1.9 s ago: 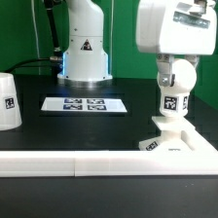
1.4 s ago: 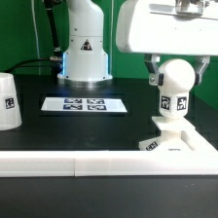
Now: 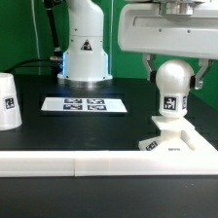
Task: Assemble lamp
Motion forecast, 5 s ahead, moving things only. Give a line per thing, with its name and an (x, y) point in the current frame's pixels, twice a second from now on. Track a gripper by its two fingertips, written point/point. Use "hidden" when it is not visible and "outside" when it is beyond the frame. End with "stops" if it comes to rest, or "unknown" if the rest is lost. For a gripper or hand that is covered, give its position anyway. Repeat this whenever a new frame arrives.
gripper: (158, 82)/(192, 86) (166, 82)/(192, 87) (162, 81)/(201, 87) (159, 83)/(203, 85) (156, 84)/(194, 83) (159, 85)/(185, 82) (178, 85)/(183, 81) (178, 85)/(180, 81) (175, 85)/(184, 82) (165, 82)/(193, 83) (157, 81)/(192, 84)

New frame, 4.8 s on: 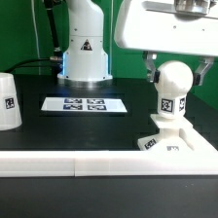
white lamp bulb: (173, 90) (171, 90) (172, 90) (174, 91) (177, 92) (175, 92) (175, 92) (174, 92) (171, 93) stops
gripper: (158, 81)/(192, 83) (155, 81)/(192, 85) (155, 80)/(188, 86) (160, 80)/(186, 88) (162, 81)/(204, 88) (153, 81)/(198, 83) (159, 84)/(199, 82) (167, 86)/(193, 83) (168, 87)/(180, 84) (169, 90)/(173, 86) (167, 91)/(172, 88)

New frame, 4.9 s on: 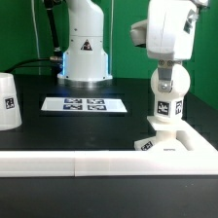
white lamp bulb: (170, 93) (170, 93) (170, 93) (169, 92) (169, 92) (174, 94) (175, 95) stops
white lamp base: (166, 140) (166, 140) (166, 139) (167, 139) (169, 138) stops
gripper: (167, 91)/(172, 88) (159, 90)/(178, 89) (153, 89)/(184, 90) (150, 88)/(187, 90) (151, 87)/(187, 90) (162, 88)/(190, 94) (169, 89)/(185, 97) (166, 88)/(195, 96) (161, 88)/(203, 91) (158, 90)/(202, 89) (159, 92)/(194, 88)

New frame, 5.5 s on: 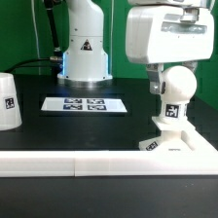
white lamp bulb: (176, 95) (176, 95) (176, 95) (175, 95) (174, 95) (172, 94) (170, 93) (170, 93) (171, 94) stops
gripper: (160, 92)/(183, 88) (173, 93)/(185, 88) (173, 93)/(182, 89) (165, 92)/(188, 90) (158, 90)/(192, 91) (154, 89)/(191, 92) (154, 86)/(187, 92) (159, 86)/(184, 93) (167, 87)/(178, 95) (173, 87)/(174, 97) (171, 85)/(178, 97)

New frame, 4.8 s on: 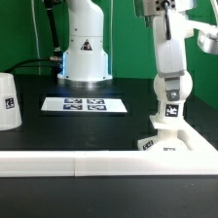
white lamp bulb: (172, 94) (172, 94) (170, 93) (168, 92) stops
white lamp base: (167, 139) (168, 138) (165, 136) (164, 135) stops
gripper: (173, 86)/(175, 98) (168, 83)/(187, 93) (167, 77)/(185, 87) (167, 70)/(196, 78) (159, 62)/(186, 67) (126, 61)/(162, 64) (103, 60)/(139, 63) (52, 66)/(91, 67) (28, 67)/(66, 69) outside/(33, 67) outside/(35, 73)

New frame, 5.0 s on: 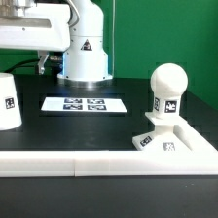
white lamp shade: (1, 102) (1, 102) (1, 101) (12, 92) (31, 78) (47, 68) (59, 63) (96, 52) (140, 40) (165, 41) (163, 63)
gripper: outside/(35, 73) outside/(35, 84) (11, 82)/(24, 83) (16, 82)/(18, 82) (38, 68)/(40, 68) (66, 39)/(68, 39) (72, 39)/(74, 39) (115, 17)/(118, 16) outside (189, 13)/(192, 13) (189, 41)/(192, 41)

